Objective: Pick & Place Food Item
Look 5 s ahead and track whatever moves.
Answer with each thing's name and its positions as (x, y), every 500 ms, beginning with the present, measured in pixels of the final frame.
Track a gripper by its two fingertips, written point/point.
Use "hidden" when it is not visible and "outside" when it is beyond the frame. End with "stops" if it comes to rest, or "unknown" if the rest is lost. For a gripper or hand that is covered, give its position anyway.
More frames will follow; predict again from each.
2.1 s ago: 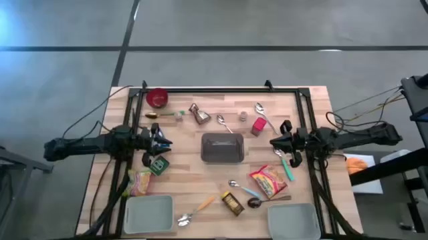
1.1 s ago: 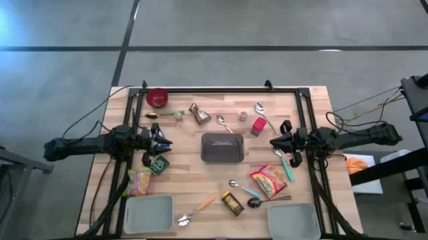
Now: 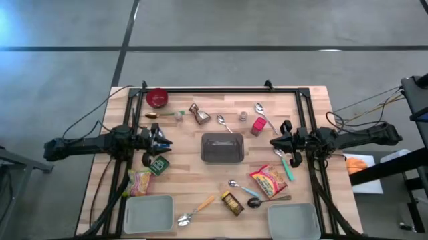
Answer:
robot's left gripper: (173, 145)/(171, 151) (173, 145)/(171, 151) (173, 145)/(171, 151) (173, 145)/(171, 151) (174, 131)/(174, 136) (181, 133)/(180, 137) stops
robot's right gripper: (269, 142)/(269, 142) (274, 130)/(274, 129) (260, 134)/(260, 133) (270, 119)/(271, 119) (271, 134)/(272, 134) (276, 138)/(276, 138) (276, 139)/(276, 139) (276, 139)/(276, 139) (275, 139)/(276, 139) (276, 145)/(278, 144) (277, 159)/(284, 156)

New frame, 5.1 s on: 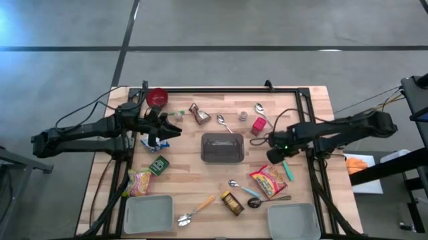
teal-handled spoon: (284, 163) (284, 163) (287, 170) (295, 187) (303, 204) hidden hidden (293, 223) (292, 221) stops
robot's right gripper: (278, 161)/(284, 158) (280, 163)/(285, 160) (280, 160)/(281, 160) (284, 176)/(284, 176) (302, 211)/(301, 209) (294, 219)/(294, 218) (291, 217)/(291, 216) (287, 222)/(287, 221) (288, 217)/(288, 216) (287, 221)/(289, 216) (288, 225)/(292, 214)

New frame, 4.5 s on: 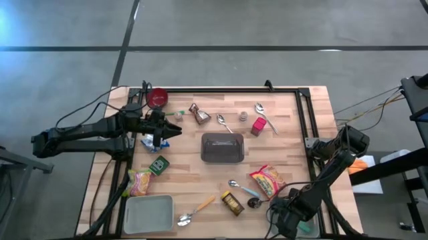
pink snack bag: (268, 181) (268, 181) (268, 181) (268, 181) (268, 181) (268, 181) (268, 180) (264, 175) (259, 167) (254, 159) (240, 154)
robot's right gripper: (287, 221)/(289, 216) (288, 225)/(292, 214) (286, 212)/(293, 200) (271, 174)/(280, 166) (271, 166)/(279, 160) (267, 168)/(274, 162) (263, 171)/(267, 166) (265, 168)/(265, 168) (262, 164)/(262, 164) (257, 157)/(257, 156) (243, 130)/(243, 130)

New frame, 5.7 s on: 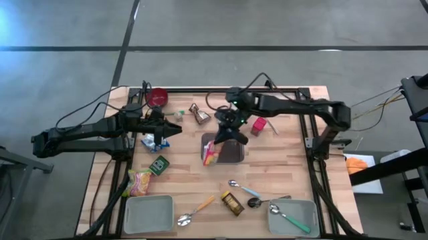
pink snack bag: (213, 152) (206, 148) (207, 146) (205, 148) (207, 149) stops
robot's right gripper: (214, 143)/(214, 143) (209, 137)/(209, 137) (209, 135)/(209, 135) (204, 139)/(204, 139) (204, 139)/(204, 139) (202, 137)/(202, 137) (204, 138)/(204, 138) (204, 138)/(202, 134) (217, 133)/(218, 128) (247, 155)/(250, 147) (254, 184)/(258, 175)

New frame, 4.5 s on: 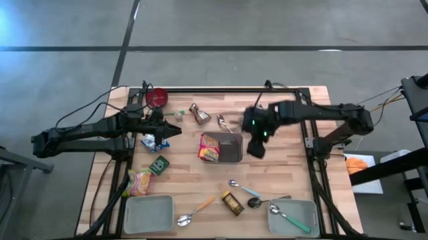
robot's left gripper: (181, 130)/(182, 133) (181, 130)/(182, 133) (179, 136)/(180, 138) (178, 137)/(180, 139) (178, 119)/(182, 122) (176, 118)/(182, 125) (176, 107)/(184, 117) (174, 110)/(182, 119) (173, 113)/(180, 122) (175, 114)/(182, 122) (177, 116)/(181, 120)
robot's right gripper: (247, 155)/(250, 147) (254, 184)/(258, 175) (261, 200)/(265, 190) (258, 195)/(263, 186) (258, 184)/(263, 175) (264, 175)/(269, 165) (263, 169)/(268, 160) stops

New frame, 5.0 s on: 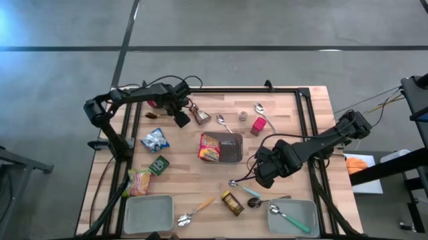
small glass shaker: hidden hidden hidden (168, 143) (152, 180) (140, 212) hidden hidden hidden hidden hidden
robot's left gripper: (177, 116)/(181, 120) (176, 118)/(180, 122) (172, 123)/(175, 128) (167, 151)/(167, 158) (148, 189)/(145, 197) (141, 202)/(137, 211) (143, 208)/(139, 216) (143, 206)/(139, 214) (141, 201)/(137, 209) stops
robot's right gripper: (264, 168)/(269, 159) (264, 168)/(269, 159) (260, 160)/(265, 151) (250, 158)/(253, 148) (248, 158)/(253, 149) stops

